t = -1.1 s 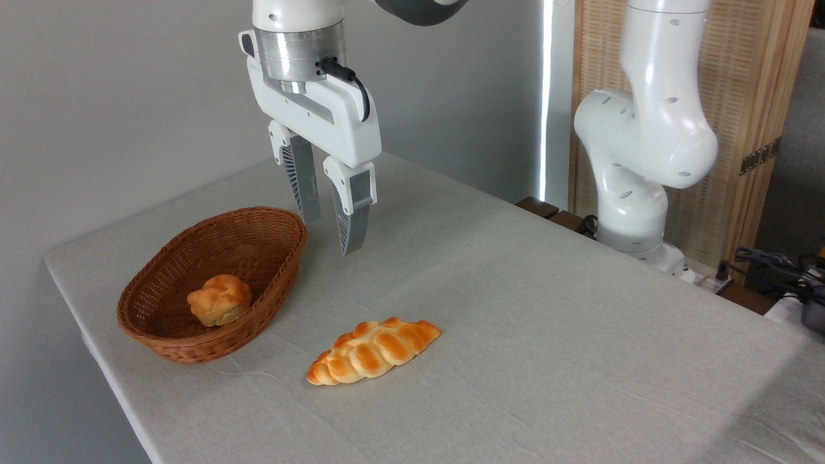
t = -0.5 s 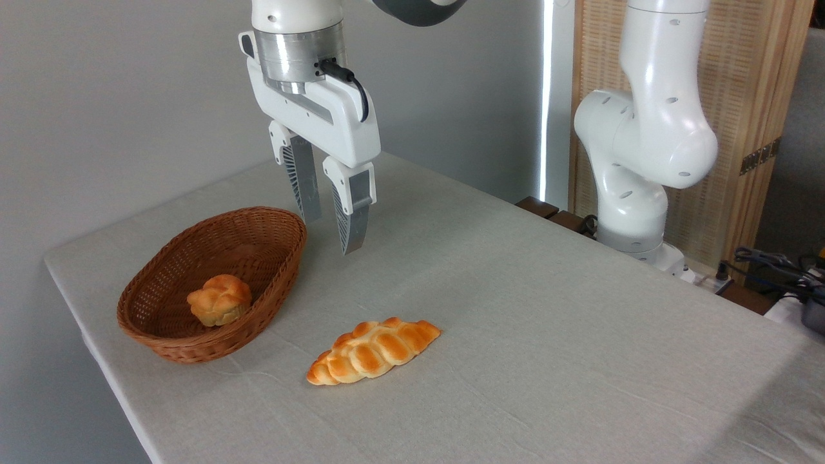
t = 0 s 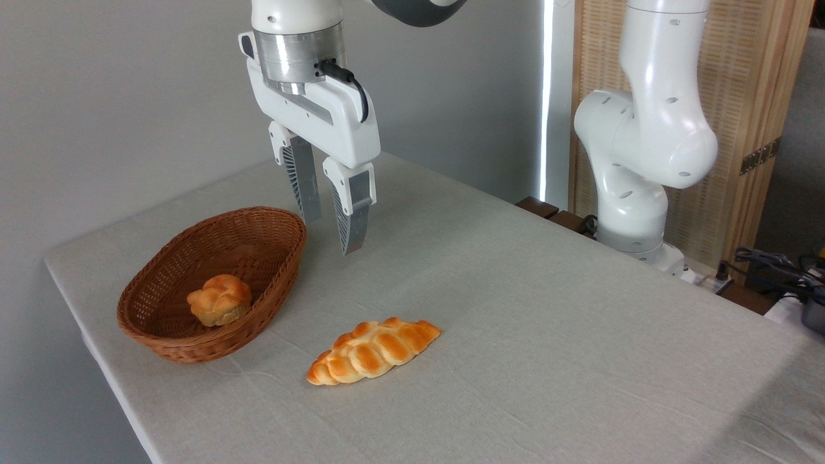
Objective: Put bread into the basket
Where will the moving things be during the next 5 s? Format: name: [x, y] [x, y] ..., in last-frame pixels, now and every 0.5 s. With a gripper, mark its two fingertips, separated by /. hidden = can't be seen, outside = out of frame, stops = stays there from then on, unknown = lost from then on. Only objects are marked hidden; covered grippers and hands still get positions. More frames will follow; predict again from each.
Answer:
long braided bread: [373, 351] [373, 351] [373, 351] [370, 345] [368, 339] [366, 333] [355, 328] [317, 291] [262, 243] [235, 251] [237, 266]
white gripper with grey fingers: [311, 224]/[351, 253] [320, 223]/[360, 251] [343, 285]/[383, 316] [349, 300]/[383, 327] [356, 316]/[383, 338] [362, 331]/[383, 349] [349, 321]/[368, 337] [309, 277]/[327, 292] [254, 224]/[274, 239] [223, 216]/[246, 233] [254, 223]/[283, 244]

